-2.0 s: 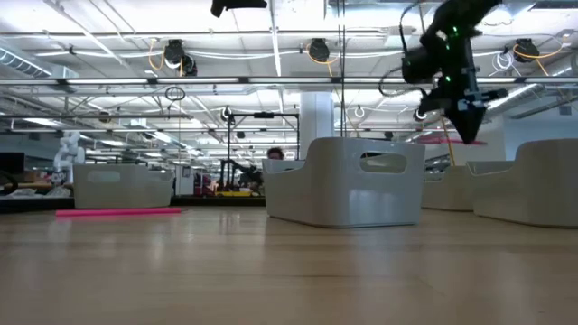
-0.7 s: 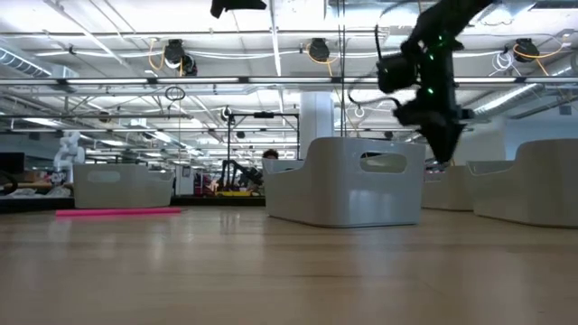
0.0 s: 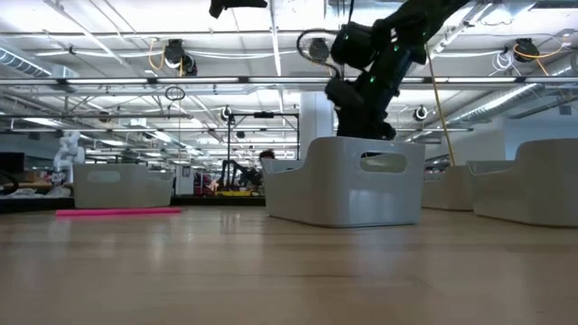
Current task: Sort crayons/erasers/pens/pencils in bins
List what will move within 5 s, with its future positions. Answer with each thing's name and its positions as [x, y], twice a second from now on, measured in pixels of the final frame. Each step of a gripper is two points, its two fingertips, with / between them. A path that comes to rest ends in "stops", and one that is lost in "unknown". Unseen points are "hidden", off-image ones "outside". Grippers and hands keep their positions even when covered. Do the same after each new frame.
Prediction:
robot's left gripper: [265, 6]/outside [267, 1]/outside [265, 3]/outside [264, 7]/outside [259, 7]/outside [249, 25]/[254, 9] [244, 29]/[249, 12] [245, 28]/[251, 11] [208, 105]/[219, 94] [138, 171]/[149, 173] [107, 200]/[112, 205]
robot's right gripper: [337, 152]/[343, 156] [343, 153]/[348, 162] [364, 206]/[372, 206] [370, 217]/[373, 217] [369, 190]/[371, 190] [415, 154]/[416, 154] [450, 168]/[451, 168] [454, 187]/[458, 186] [419, 129]/[425, 129] [405, 100]/[410, 101] [412, 106]/[417, 107]

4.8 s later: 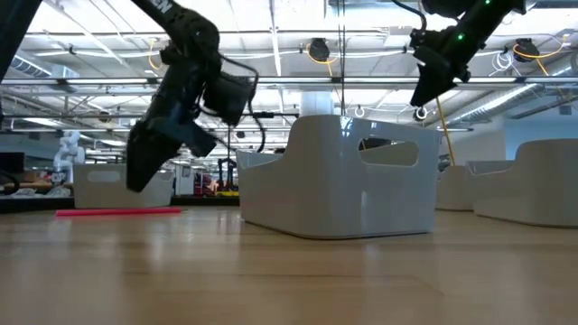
pink pencil: [120, 212] [120, 212] [126, 212] [200, 211] [229, 210] [222, 210] [208, 209] [212, 181] [266, 93] [298, 25] [298, 10]
robot's left gripper: [133, 184]/[139, 186] [87, 216]/[90, 220] [101, 222]/[101, 222] [188, 211]/[189, 211] [187, 212]/[194, 212] [175, 212]/[178, 212] [153, 211]/[154, 212] [154, 199]/[155, 199] [260, 109]/[262, 106] [299, 48]/[300, 45] [302, 38]/[303, 35]
robot's right gripper: [410, 104]/[415, 105] [412, 106]/[417, 106] [411, 105]/[416, 107] [408, 103]/[413, 105] [408, 103]/[413, 105] [401, 97]/[406, 100] [401, 98]/[407, 101] [401, 97]/[407, 101] [353, 69]/[359, 79] [309, 19]/[313, 38] [299, 4]/[300, 22]

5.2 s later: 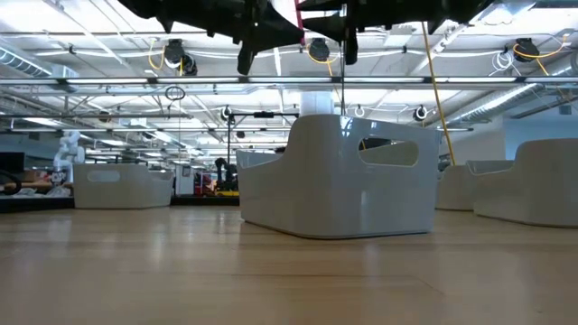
pink pencil: [298, 9] [298, 12] [352, 64] [424, 126] [453, 156] hidden hidden hidden hidden hidden hidden
robot's left gripper: [303, 37]/[303, 34] [302, 42]/[302, 39] [273, 75]/[279, 59] [240, 75]/[249, 60] [240, 76]/[249, 59] [238, 78]/[246, 63] [238, 77]/[247, 61] [244, 69]/[253, 52] [241, 52]/[250, 31] [234, 1]/outside outside
robot's right gripper: [298, 7]/[300, 20] [293, 24]/[293, 26] [319, 52]/[320, 53] [455, 141]/[455, 141] [473, 170]/[474, 170] [477, 186]/[479, 183] [458, 157]/[465, 155] [405, 84]/[408, 90] outside outside outside

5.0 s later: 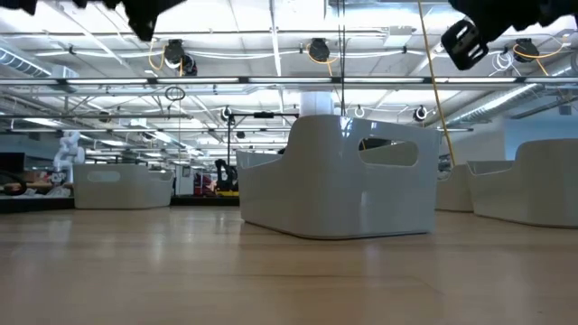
robot's left gripper: outside [180, 59]/[167, 36] [166, 72]/[150, 55] [135, 74]/[113, 58] [141, 87]/[119, 77] stops
robot's right gripper: outside [492, 6]/[491, 6] outside outside [535, 6]/[534, 6] stops

